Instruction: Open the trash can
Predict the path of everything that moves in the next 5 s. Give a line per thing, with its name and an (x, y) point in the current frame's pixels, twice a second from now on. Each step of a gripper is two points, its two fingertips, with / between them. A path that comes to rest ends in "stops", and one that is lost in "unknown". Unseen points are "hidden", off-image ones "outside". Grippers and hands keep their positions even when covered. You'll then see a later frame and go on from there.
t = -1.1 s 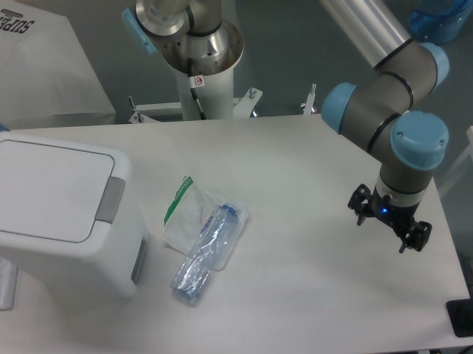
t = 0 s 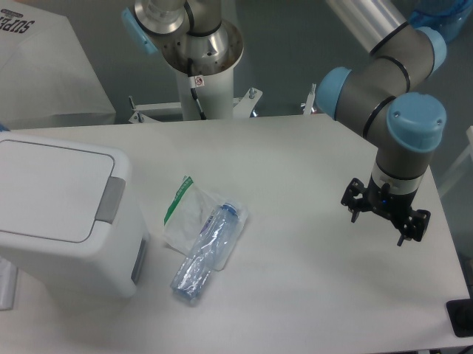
white trash can lid: (49, 190) (49, 190) (49, 190) (49, 190) (49, 190) (49, 190) (49, 190) (49, 190) (49, 190) (49, 190) (8, 156)
gripper: (397, 240)/(354, 219) (396, 240)/(353, 219) (392, 241)/(347, 222) (355, 267)/(307, 255) (288, 275)/(239, 253) (259, 285)/(206, 264) (223, 261)/(169, 243) (180, 233)/(126, 213) (165, 235)/(111, 217) (163, 231)/(110, 212) (163, 231)/(110, 213)

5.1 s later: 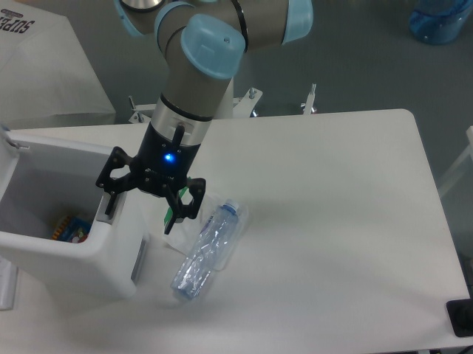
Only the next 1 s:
gripper: (163, 231)/(110, 213) (229, 245)/(174, 233) (337, 284)/(283, 271)

